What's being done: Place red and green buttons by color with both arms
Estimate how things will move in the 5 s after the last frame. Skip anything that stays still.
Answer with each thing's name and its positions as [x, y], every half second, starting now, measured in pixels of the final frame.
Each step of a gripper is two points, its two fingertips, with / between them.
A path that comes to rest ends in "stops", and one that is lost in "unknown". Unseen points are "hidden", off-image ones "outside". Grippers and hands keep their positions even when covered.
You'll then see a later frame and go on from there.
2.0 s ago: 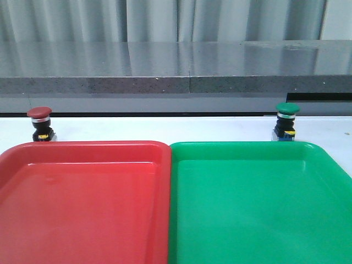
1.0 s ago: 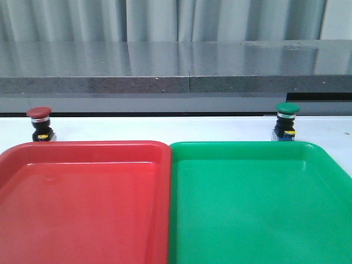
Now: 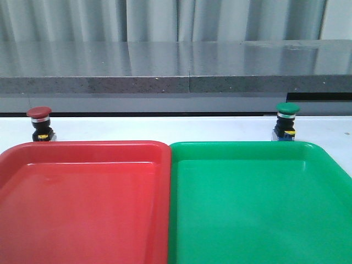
red push button: [42, 127] [42, 127] [42, 127] [42, 127] [42, 127] [41, 116] [50, 91] [69, 112] [75, 180] [77, 199] [78, 200]
robot's left gripper: outside outside/[8, 43] [14, 85]/[51, 80] [37, 111]/[70, 107] [47, 130]/[77, 126] [54, 130]/[71, 128] [53, 72]/[70, 69] [88, 101]/[107, 100] [94, 188]/[116, 190] [92, 197]/[114, 198] [85, 195]/[124, 197]

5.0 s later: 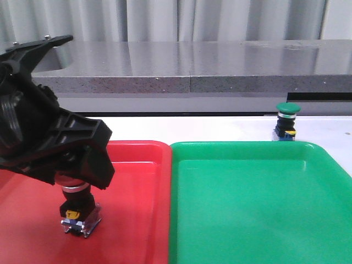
robot's left gripper: [85, 195]/[124, 197] [83, 118]/[111, 114] [10, 69]/[10, 69] outside outside outside outside stops

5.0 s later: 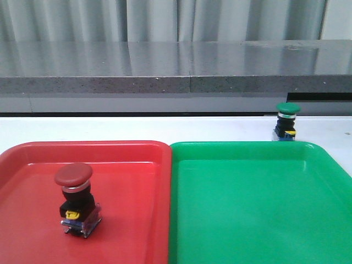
green push button: [285, 124] [285, 124] [285, 124] [285, 124] [286, 124] [286, 123] [289, 105] [283, 100] [260, 142] [249, 170] [250, 173]
robot's right gripper: outside outside [332, 75]/outside [289, 87]/[320, 90] [270, 106]/[298, 108] [268, 120]/[295, 122] [273, 112]/[292, 114] [270, 92]/[292, 93] [236, 138]/[261, 137] [230, 165]/[256, 164] [226, 165]/[258, 164]

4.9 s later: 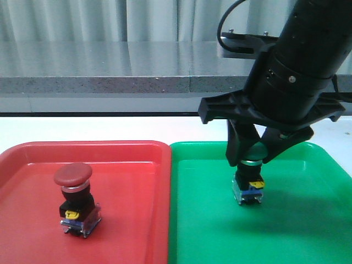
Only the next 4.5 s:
robot's right gripper: [229, 165]/[255, 164] [220, 155]/[262, 154] [290, 84]/[318, 86] outside outside outside outside outside outside outside

